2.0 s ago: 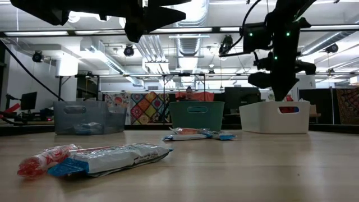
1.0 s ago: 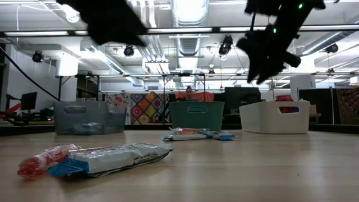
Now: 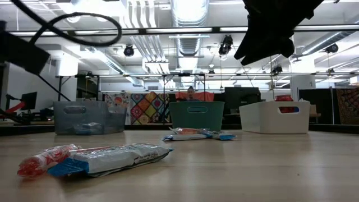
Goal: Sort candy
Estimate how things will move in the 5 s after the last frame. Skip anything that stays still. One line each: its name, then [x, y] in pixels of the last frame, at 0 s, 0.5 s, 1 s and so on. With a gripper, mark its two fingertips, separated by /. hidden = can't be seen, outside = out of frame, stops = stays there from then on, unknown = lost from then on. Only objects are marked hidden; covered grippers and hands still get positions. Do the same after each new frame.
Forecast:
white and blue chocolate bar: hidden hidden [8, 105] [97, 55] [95, 98] [97, 114] [98, 127] stops
robot's left gripper: outside outside outside [103, 52]/[103, 52] [101, 95]/[101, 95] [97, 97]/[100, 99] [105, 91]/[108, 92] [119, 52]/[117, 49] [121, 50]/[119, 48] [127, 42]/[126, 38] [133, 30]/[132, 25]
robot's right gripper: [237, 58]/[242, 63] [237, 58]/[242, 63] [238, 60]/[244, 65] [236, 59]/[242, 64] [237, 59]/[242, 64] [236, 70]/[242, 73] [236, 71]/[241, 76] [238, 65]/[245, 76] [265, 105]/[272, 116] [275, 106]/[281, 115] [246, 106]/[253, 111]

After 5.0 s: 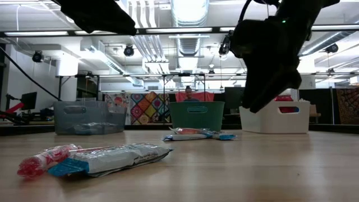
white and blue chocolate bar: [215, 135] [215, 135] [215, 135] [215, 135] [216, 130] [214, 117] [204, 87] [192, 65] [180, 46] [169, 27] [109, 68]
orange candy in clear wrapper: [185, 131] [185, 131] [185, 131] [185, 131] [183, 130] [178, 126] [177, 136] stops
robot's left gripper: [133, 30]/[132, 25] [136, 33]/[136, 29] [137, 33]/[136, 29] [137, 33]/[136, 29] [136, 16]/[136, 10] [138, 9]/[137, 1] [139, 11]/outside [140, 32]/[141, 17] [163, 22]/[169, 5] [169, 11]/[169, 9] [119, 56]/[119, 56]
robot's right gripper: [246, 106]/[253, 111] [228, 100]/[235, 103] [217, 100]/[224, 101] [214, 126]/[223, 127] [221, 149]/[229, 148] [224, 129]/[225, 129] [215, 91]/[216, 91] [178, 33]/[178, 33] [177, 29]/[177, 29] [177, 28]/[177, 29] [178, 24]/[182, 28]

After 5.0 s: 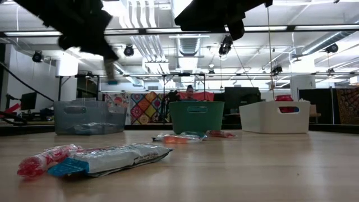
white and blue chocolate bar: [109, 68] [87, 95] [94, 105] [91, 112] [88, 120] [86, 127] stops
orange candy in clear wrapper: [177, 139] [177, 139] [177, 139] [177, 139] [177, 139] [177, 139] [175, 134] [175, 127] [178, 99] [202, 84] [242, 85]
robot's left gripper: [119, 56]/[119, 56] [96, 90]/[96, 90] [101, 94]/[102, 94] [102, 91]/[103, 90] [120, 54]/[121, 51] [123, 39]/[123, 33] [130, 44]/[130, 39] [130, 46]/[131, 41] [133, 41]/[134, 36] [131, 40]/[132, 34] [131, 39]/[132, 32]
robot's right gripper: [178, 24]/[182, 28] [178, 24]/[183, 29] [186, 45]/[191, 50] [187, 53]/[193, 59] [192, 97]/[193, 96] [187, 133]/[190, 128] [188, 150]/[191, 146] [190, 143]/[190, 143] [184, 108]/[184, 108] [214, 63]/[214, 63] [272, 80]/[272, 80]

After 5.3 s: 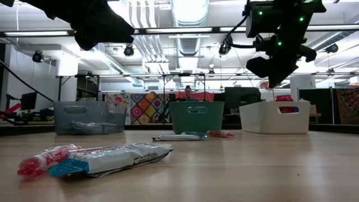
white and blue chocolate bar: [111, 159] [111, 159] [111, 159] [111, 159] [112, 159] [145, 154] [167, 151] stops
red and white candy roll: [49, 159] [49, 159] [49, 159] [49, 159] [48, 160] [60, 158] [102, 121] [158, 61] [181, 75] hidden hidden
red and white candy roll: [95, 154] [95, 154] [95, 154] [95, 154] [96, 154] [116, 151] [130, 150] stops
robot's left gripper: [131, 39]/[132, 32] [131, 39]/[132, 32] [94, 28]/[83, 15] [60, 93]/[33, 88] [78, 131]/[29, 140] [57, 152]/[45, 155] [48, 130]/[44, 131] [143, 51]/[142, 51] [170, 81]/[170, 81] [188, 101]/[188, 101] [186, 102]/[189, 103]
robot's right gripper: [272, 85]/[274, 85] [271, 86]/[274, 84] [257, 67]/[259, 68] [261, 54]/[263, 55] [259, 53]/[261, 54] [257, 51]/[259, 53] [261, 59]/[263, 60] [253, 69]/[255, 70] [252, 68]/[254, 68] stops

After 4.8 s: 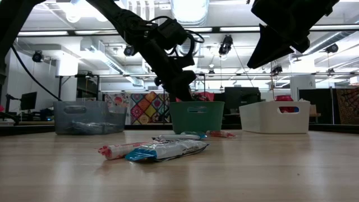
red and white candy roll: hidden hidden hidden hidden hidden [344, 144] [332, 143] [273, 88] [208, 57] [198, 77] hidden
robot's left gripper: [187, 101]/[189, 102] [188, 95]/[191, 96] [182, 53]/[184, 49] [157, 27]/[156, 17] outside outside outside outside outside outside [138, 4]/outside
robot's right gripper: [250, 66]/[253, 67] [252, 68]/[254, 69] [272, 69]/[272, 72] outside outside outside outside [285, 90]/[285, 90] [204, 45]/[204, 45] [200, 92]/[201, 92] [195, 87]/[200, 87]

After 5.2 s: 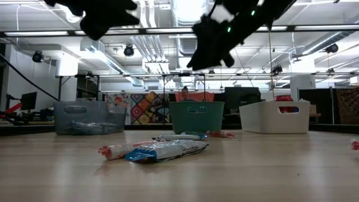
white and blue chocolate bar: [179, 137] [179, 137] [179, 137] [179, 137] [179, 137] [181, 137] [185, 137] [183, 136] [184, 113] [144, 90] [114, 76]
robot's left gripper: [136, 18]/[134, 6] [154, 64]/[154, 59] [157, 70]/[154, 69] [164, 76]/[163, 73] [172, 113]/[174, 116] [169, 134]/[172, 139] [168, 143]/[169, 145] [169, 135]/[170, 136] [172, 116]/[173, 116] [145, 73]/[146, 70] [105, 81]/[109, 80]
robot's right gripper: [189, 68]/[194, 71] [199, 23]/[200, 30] [229, 16]/[228, 25] [237, 22]/[237, 29] stops

